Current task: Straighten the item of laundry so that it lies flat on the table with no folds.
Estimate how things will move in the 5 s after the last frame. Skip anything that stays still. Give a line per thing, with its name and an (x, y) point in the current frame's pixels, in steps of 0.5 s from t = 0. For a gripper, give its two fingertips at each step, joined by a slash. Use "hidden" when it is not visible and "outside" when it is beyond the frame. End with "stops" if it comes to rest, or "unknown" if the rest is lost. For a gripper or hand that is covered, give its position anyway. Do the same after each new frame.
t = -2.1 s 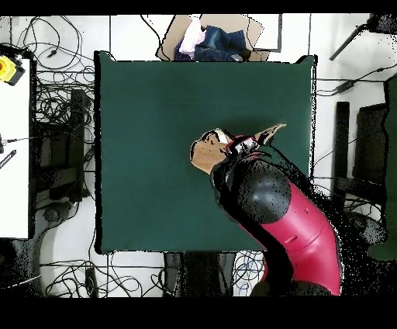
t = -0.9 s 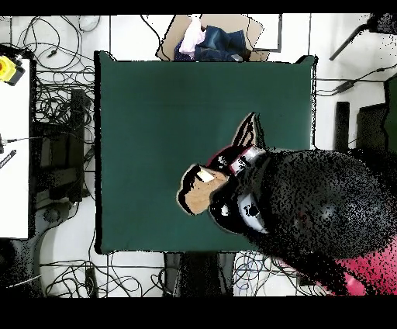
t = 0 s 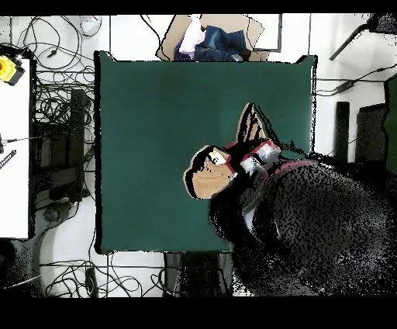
tan towel: (222, 159) (244, 140) (243, 141) (262, 127) (264, 124) stops
gripper: (257, 161)/(257, 161) (268, 154)/(268, 154) (279, 142)/(279, 142) (313, 111)/(313, 111) (305, 113)/(305, 113) (292, 114)/(292, 114) (300, 113)/(300, 113) (301, 124)/(304, 129) (291, 124)/(298, 134) (287, 126)/(294, 136) (272, 139)/(279, 149)

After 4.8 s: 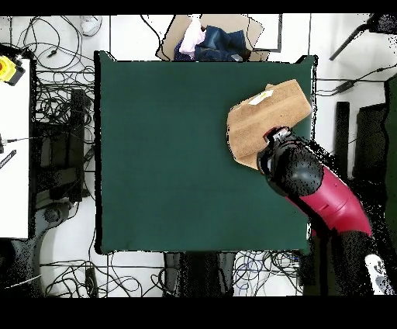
gripper: (275, 135)/(282, 146) (260, 154)/(266, 164) (249, 162)/(254, 172) (245, 148)/(252, 158) (252, 129)/(259, 139) (245, 115)/(253, 125) (229, 105)/(236, 115) (225, 101)/(231, 111) (231, 101)/(237, 111) (241, 96)/(247, 106) (250, 93)/(255, 103)

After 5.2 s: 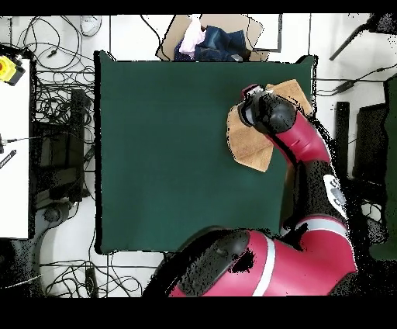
gripper: (251, 92)/(256, 102) (255, 91)/(261, 101) (260, 85)/(266, 96) (255, 86)/(260, 97) (236, 89)/(240, 100) (223, 89)/(227, 100) (215, 93)/(219, 103) (207, 100)/(212, 109) (216, 106)/(221, 116) (239, 110)/(244, 121) (251, 114)/(255, 125)

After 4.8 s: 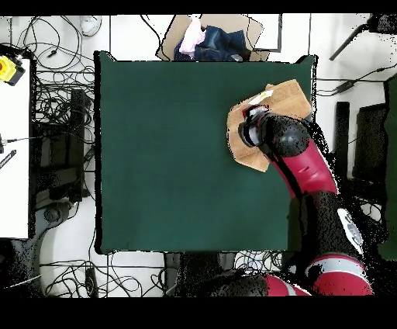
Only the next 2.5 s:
gripper: (249, 112)/(253, 123) (245, 115)/(249, 126) (227, 118)/(231, 128) (228, 119)/(233, 129) (237, 120)/(241, 130) (237, 120)/(241, 130)

